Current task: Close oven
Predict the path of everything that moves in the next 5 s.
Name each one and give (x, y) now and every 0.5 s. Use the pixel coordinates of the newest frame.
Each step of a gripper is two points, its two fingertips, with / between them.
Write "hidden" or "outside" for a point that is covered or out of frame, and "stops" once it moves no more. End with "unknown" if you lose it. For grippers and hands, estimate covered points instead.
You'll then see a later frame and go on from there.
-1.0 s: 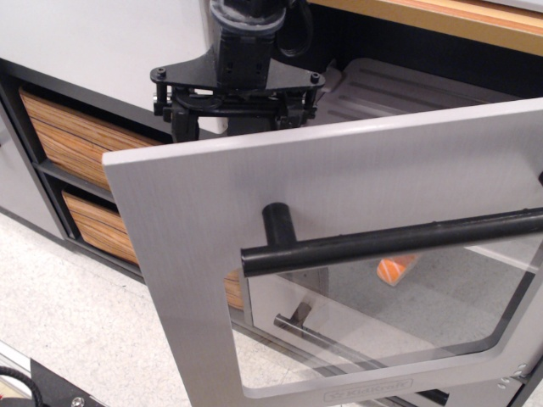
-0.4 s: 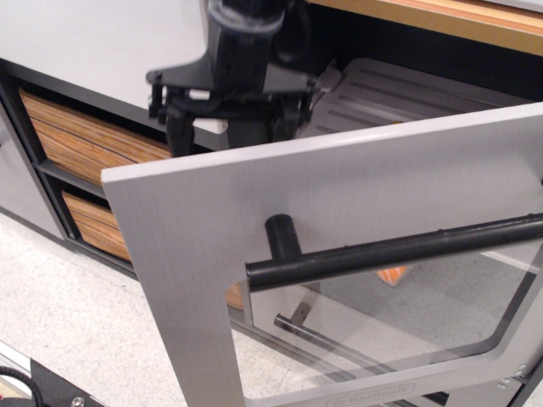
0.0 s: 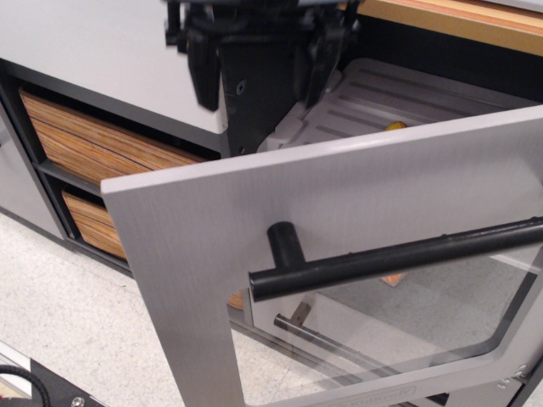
grey oven door with window and black handle: (351, 273) (353, 281) (356, 288) (356, 287) (350, 259) (349, 254) (350, 259) (352, 240) (356, 203) (376, 184) (384, 177)
black robot gripper: (210, 109)/(310, 106) (255, 168)/(378, 162) (321, 290)/(464, 284) (298, 280)/(426, 269) (266, 228)/(387, 220) (294, 305)/(422, 308) (338, 405)/(454, 405) (314, 370)/(420, 371) (284, 309)/(378, 312) (289, 254)/(377, 249) (298, 233)/(380, 227)

